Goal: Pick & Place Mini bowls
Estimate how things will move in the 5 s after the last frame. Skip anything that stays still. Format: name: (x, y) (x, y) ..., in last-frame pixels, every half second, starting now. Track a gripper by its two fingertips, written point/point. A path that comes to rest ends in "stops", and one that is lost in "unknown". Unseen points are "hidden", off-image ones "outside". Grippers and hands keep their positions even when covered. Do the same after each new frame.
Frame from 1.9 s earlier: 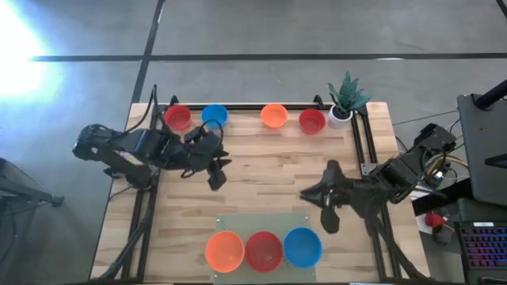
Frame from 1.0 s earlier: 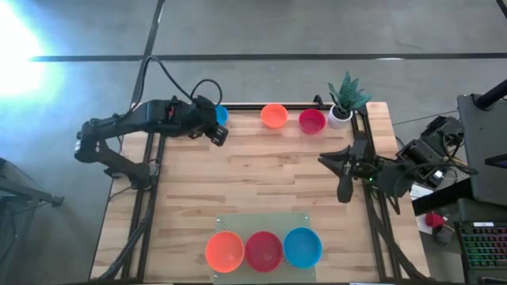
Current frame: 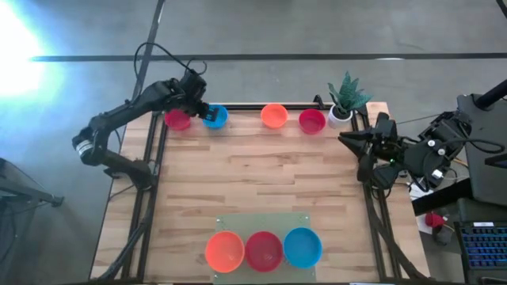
small blue bowl: (215, 116) (215, 116) (215, 116) (215, 116) (214, 116) (207, 114) (215, 115) (239, 131) (249, 154) (254, 165) (256, 168)
robot's left gripper: (203, 110)/(207, 112) (209, 113)/(211, 116) (207, 122)/(208, 126) (208, 122)/(209, 126) (210, 124)/(212, 128) (211, 126)/(211, 127) (218, 126)/(218, 126) (244, 146)/(244, 146) (251, 169)/(251, 169) (257, 179)/(257, 179) (257, 181)/(257, 182)

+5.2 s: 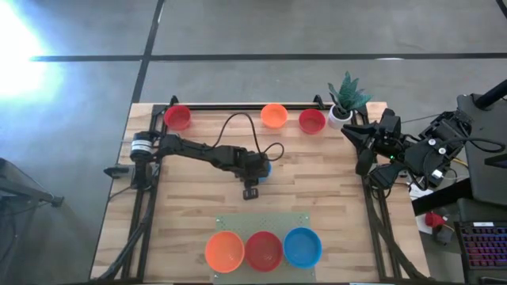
robot's left gripper: (257, 181)/(258, 183) (261, 178)/(261, 181) (264, 168)/(264, 171) (258, 147)/(258, 147) (241, 130)/(241, 130) (229, 121)/(229, 121) (222, 118)/(222, 118) stops
robot's right gripper: (341, 130)/(343, 127) (341, 130)/(343, 128) (339, 136)/(341, 134) (330, 143)/(332, 141) (312, 153)/(314, 151) (290, 161)/(292, 160) (276, 167)/(278, 166) (268, 167)/(271, 165) stops

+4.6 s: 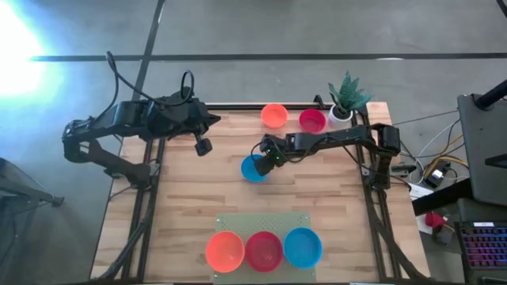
small blue bowl: (256, 168) (257, 167) (258, 167) (261, 163) (276, 159) (303, 165) (305, 185) (307, 206) (310, 226) (306, 238) (305, 245)
robot's left gripper: (220, 118)/(220, 118) (220, 118)/(220, 118) (220, 118)/(220, 118) (220, 118)/(220, 118) (221, 120)/(221, 120) (221, 121)/(221, 121) (221, 121)/(221, 121) (221, 121)/(221, 121) (222, 125)/(222, 125) (223, 130)/(223, 130) (223, 130)/(223, 130)
robot's right gripper: (263, 164)/(268, 162) (265, 167)/(268, 165) (264, 163)/(264, 163) (265, 156)/(265, 156) (278, 151)/(278, 151) (301, 155)/(301, 155) (324, 175)/(324, 175) (322, 200)/(322, 200) (307, 214)/(307, 214) (300, 228)/(300, 228) (304, 231)/(304, 231)

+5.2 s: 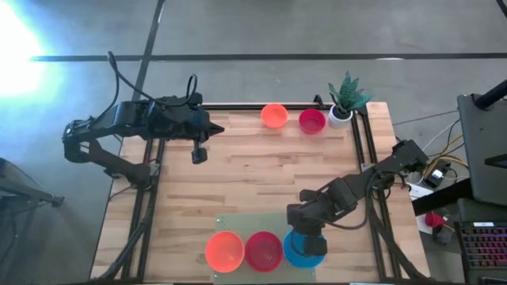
robot's left gripper: (223, 130)/(223, 130) (223, 130)/(223, 130) (223, 130)/(223, 130) (223, 130)/(223, 130) (223, 130)/(223, 130) (223, 130)/(223, 130) (223, 130)/(223, 130) (223, 129)/(223, 129) (200, 117)/(200, 117) (183, 108)/(183, 108) (179, 112)/(181, 113)
robot's right gripper: (302, 232)/(302, 232) (302, 232)/(302, 232) (302, 235)/(301, 229) (301, 236)/(300, 230) (301, 235)/(300, 231) (303, 232)/(303, 231) (305, 231)/(304, 231) (304, 230)/(304, 230) (296, 174)/(297, 174) (308, 125)/(309, 125) (325, 107)/(325, 106)

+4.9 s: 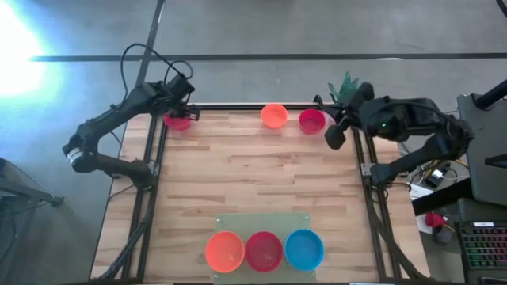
small red bowl: (177, 118) (177, 118) (179, 118) (178, 118) (180, 113) (194, 111) (221, 127) (241, 155) (253, 188) (258, 224) (263, 244)
robot's left gripper: (181, 110)/(181, 110) (182, 109)/(185, 110) (188, 116)/(191, 116) (188, 120)/(191, 122) (193, 113)/(193, 113) (212, 116)/(212, 116) (235, 140)/(235, 140) (248, 168)/(248, 168) (247, 206)/(247, 206) (248, 243)/(248, 243) (256, 265)/(256, 265)
robot's right gripper: (323, 108)/(323, 108) (325, 107)/(325, 106) (323, 105)/(323, 105) (323, 105)/(323, 104) (323, 105)/(323, 104) (323, 105)/(323, 105) (323, 106)/(323, 105) (322, 106)/(323, 106) (317, 118)/(317, 118) (314, 143)/(314, 143) (314, 143)/(314, 143)

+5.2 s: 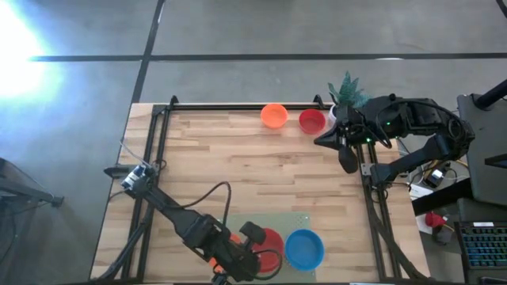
robot's left gripper: (255, 267)/(255, 267) (255, 265)/(253, 267) (255, 263)/(253, 267) (256, 222)/(255, 227) (249, 183)/(250, 187) (250, 171)/(251, 176) (252, 159)/(252, 163) (252, 155)/(253, 159) stops
robot's right gripper: (314, 143)/(315, 143) (314, 143)/(315, 143) (315, 143)/(315, 143) (315, 133)/(315, 133) (313, 132)/(313, 132) (321, 129)/(321, 129) (316, 127)/(316, 127) (314, 130)/(314, 130) (312, 133)/(312, 133) (311, 134)/(311, 134) (311, 142)/(311, 142)

